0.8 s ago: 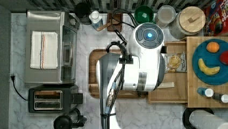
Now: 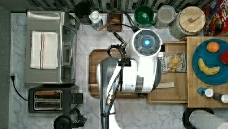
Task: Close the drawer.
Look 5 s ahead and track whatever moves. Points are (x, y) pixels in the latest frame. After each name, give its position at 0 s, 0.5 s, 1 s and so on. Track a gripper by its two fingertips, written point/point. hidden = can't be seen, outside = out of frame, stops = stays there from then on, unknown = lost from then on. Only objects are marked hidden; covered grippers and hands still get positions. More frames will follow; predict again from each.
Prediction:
wooden drawer with black handle: (167, 72) (167, 72) (167, 72) (167, 72) (167, 72) (167, 72) (169, 72) (175, 72) (181, 72) (196, 72) (203, 72)
gripper: (135, 59)/(129, 53) (128, 66)/(116, 63) (117, 63)/(114, 63) (118, 59)/(115, 60) (122, 61)/(119, 61) (128, 68)/(125, 69) (138, 71)/(135, 72) (143, 71)/(141, 72) (151, 70)/(148, 71) (165, 70)/(163, 71) (174, 70)/(172, 71)

